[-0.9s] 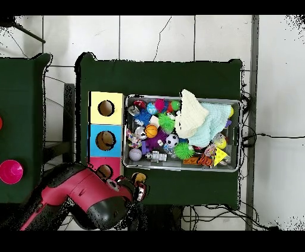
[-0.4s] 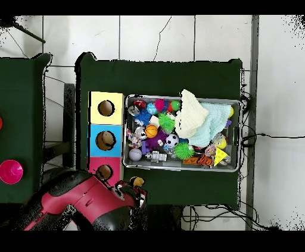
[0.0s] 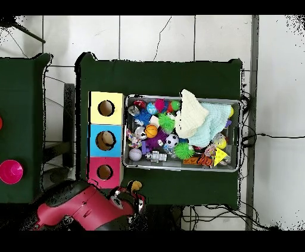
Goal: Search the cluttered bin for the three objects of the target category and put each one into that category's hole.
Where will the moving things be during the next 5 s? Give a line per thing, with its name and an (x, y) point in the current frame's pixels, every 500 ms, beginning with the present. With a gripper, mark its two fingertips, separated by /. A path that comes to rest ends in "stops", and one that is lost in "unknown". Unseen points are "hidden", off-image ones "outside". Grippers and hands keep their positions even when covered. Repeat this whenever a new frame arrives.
small yellow-orange toy: (135, 186) (125, 191) (121, 194) (125, 193) (128, 192) (129, 192) (130, 192) (130, 191) (126, 189) (124, 185) (123, 182)
robot gripper: (129, 188)/(138, 192) (119, 193)/(128, 196) (115, 196)/(124, 199) (120, 194)/(128, 198) (122, 193)/(131, 197) (124, 193)/(132, 197) (124, 193)/(133, 197) (124, 192)/(133, 196) (120, 190)/(129, 194) (118, 186)/(127, 189) (117, 183)/(126, 186)

